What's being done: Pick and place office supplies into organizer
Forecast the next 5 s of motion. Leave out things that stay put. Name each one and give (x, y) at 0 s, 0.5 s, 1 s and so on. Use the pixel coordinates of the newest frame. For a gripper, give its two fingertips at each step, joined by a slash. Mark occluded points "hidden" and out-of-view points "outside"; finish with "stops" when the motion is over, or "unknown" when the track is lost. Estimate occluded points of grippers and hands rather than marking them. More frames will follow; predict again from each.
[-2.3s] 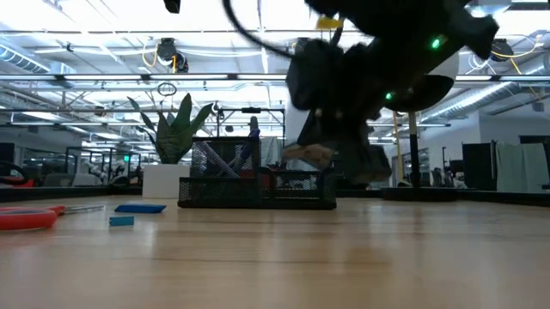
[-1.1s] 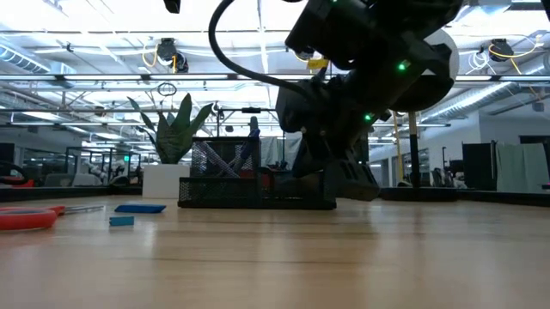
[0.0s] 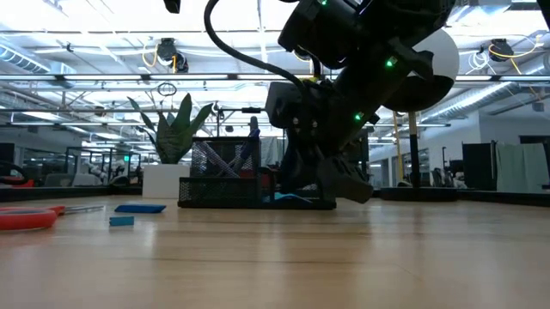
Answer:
red-handled scissors: (39, 215) (39, 215) (39, 215) (39, 215) (39, 215) (39, 215) (39, 215) (34, 216) (26, 216) (21, 214) (22, 202)
robot's left gripper: outside outside outside outside outside (91, 67)/(53, 55) outside outside outside outside outside
robot's right gripper: (288, 186)/(286, 179) (291, 142)/(288, 128) (292, 56)/(293, 50) (298, 32)/(301, 28) (302, 39)/(303, 35) (302, 39)/(303, 36) (301, 45)/(302, 41) stops

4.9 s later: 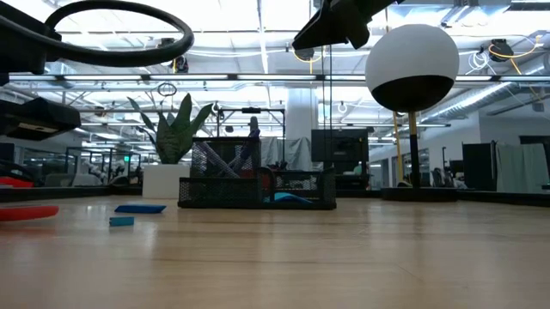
red-handled scissors: (19, 212) (34, 162) (115, 47) (194, 9) (227, 26) (224, 69) (226, 99) (228, 121) (240, 140) (242, 145) (242, 145)
robot's left gripper: outside outside outside outside outside (232, 25)/(232, 22) (240, 60)/(240, 57) (246, 83)/(247, 81) (245, 93)/(246, 85) (244, 73)/(243, 62) (230, 60)/(225, 48)

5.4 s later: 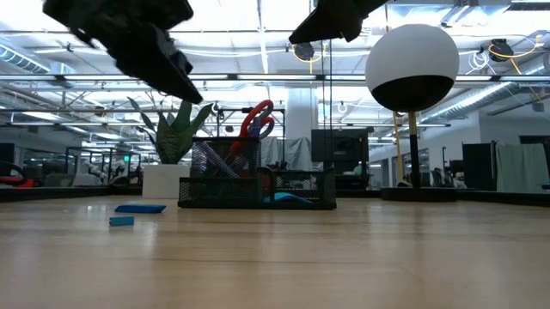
dark blue eraser: (140, 209) (140, 209) (140, 209) (140, 209) (140, 209) (140, 209) (141, 204) (148, 186) (177, 176) (206, 166) (224, 168)
robot's left gripper: (201, 100)/(193, 95) (158, 123)/(143, 124) (156, 148)/(137, 151) (159, 210)/(130, 220) (149, 225)/(135, 227) (144, 227)/(135, 228) (151, 218)/(142, 220) (171, 180)/(161, 181) (205, 165)/(198, 169) (230, 146)/(228, 151) (231, 155)/(230, 159)

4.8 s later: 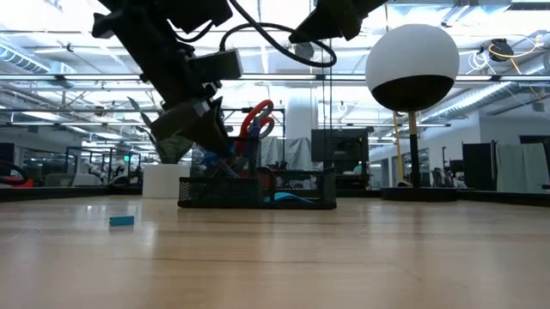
dark blue eraser: (223, 160) (226, 180) (227, 192) hidden hidden hidden hidden hidden hidden hidden hidden
small teal block: (121, 221) (121, 221) (121, 221) (121, 221) (121, 221) (121, 221) (121, 221) (122, 221) (140, 217) (167, 205) (207, 177)
robot's left gripper: (231, 151)/(229, 155) (231, 155)/(229, 162) (229, 160)/(224, 165) (197, 163)/(173, 164) (155, 171)/(116, 171) (141, 214)/(102, 217) (142, 229)/(103, 233) (141, 230)/(108, 234) (137, 230)/(122, 232) (181, 201)/(169, 204) (224, 159)/(218, 163)

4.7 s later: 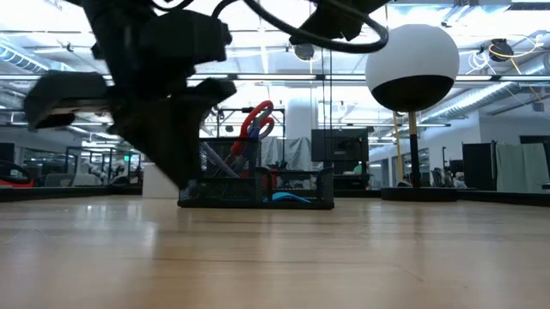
small teal block: (191, 186) (218, 171) (231, 166) (234, 169) hidden hidden hidden hidden hidden hidden hidden
robot's left gripper: (196, 182)/(187, 185) (229, 158)/(224, 163) (236, 162)/(232, 166) (237, 163)/(234, 168) (237, 165)/(231, 173) (238, 144)/(231, 151) (250, 54)/(246, 54) (261, 56)/(262, 55) (265, 63)/(267, 63) (265, 92)/(268, 90) (265, 29)/(266, 21)
robot's right gripper: (295, 41)/(297, 37) (295, 41)/(297, 37) (295, 41)/(297, 38) (295, 41)/(297, 38) (295, 41)/(297, 38) (295, 37)/(297, 33) (301, 17)/(303, 15) (329, 6)/(329, 7) (330, 8)/(329, 8) (326, 12)/(326, 11) (325, 9)/(324, 8)

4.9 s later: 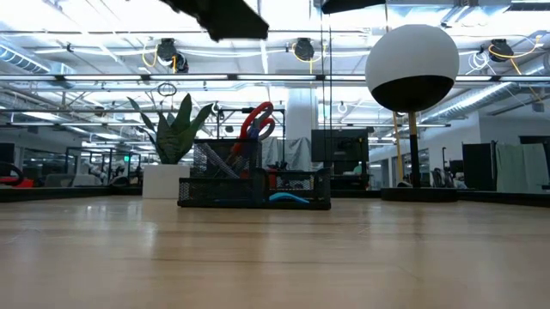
robot's left gripper: (267, 40)/(268, 32) (231, 14)/(230, 3) (190, 7)/outside (186, 2)/outside (186, 4)/outside (187, 11)/outside (184, 7)/outside outside outside outside outside
robot's right gripper: (325, 9)/(324, 8) outside outside outside outside outside outside outside outside outside outside

